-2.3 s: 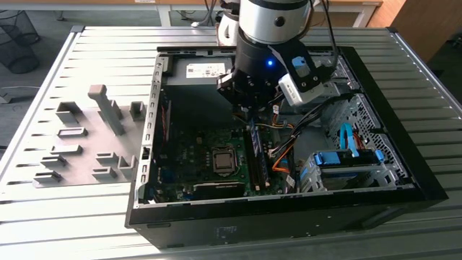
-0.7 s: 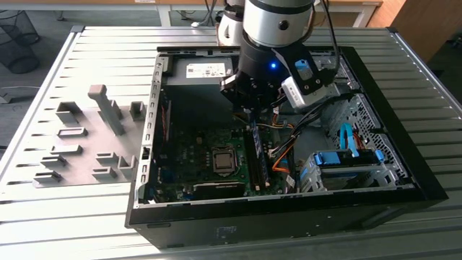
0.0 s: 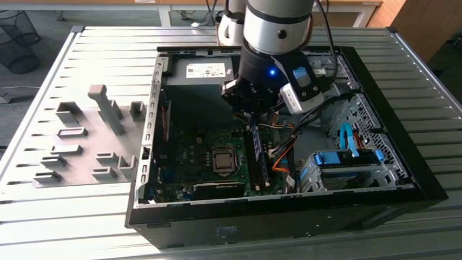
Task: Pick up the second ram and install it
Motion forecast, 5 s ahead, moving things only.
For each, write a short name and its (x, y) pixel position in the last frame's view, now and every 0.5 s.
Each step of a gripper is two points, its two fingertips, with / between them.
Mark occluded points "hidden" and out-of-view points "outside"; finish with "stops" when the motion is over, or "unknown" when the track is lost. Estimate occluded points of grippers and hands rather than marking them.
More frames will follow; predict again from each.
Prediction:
RAM stick: (254, 131) (254, 133) (253, 135) (254, 137) (254, 139) (253, 141) (253, 142) stops
gripper: (255, 128)/(253, 128) (255, 131)/(253, 131) (255, 132)/(253, 132) (256, 133)/(253, 133) (256, 135)/(254, 135) (255, 137)/(253, 137) (255, 138)/(253, 138) stops

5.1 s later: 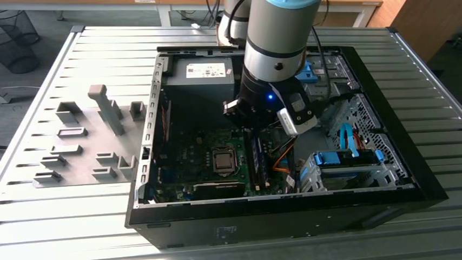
RAM stick: (253, 145) (253, 146) (253, 147) (253, 149) (253, 151) (253, 153) stops
gripper: (255, 142)/(253, 142) (255, 142)/(253, 143) (255, 143)/(253, 143) (255, 145)/(253, 145) (254, 147)/(252, 147) (254, 149)/(252, 149) (254, 150)/(252, 151) stops

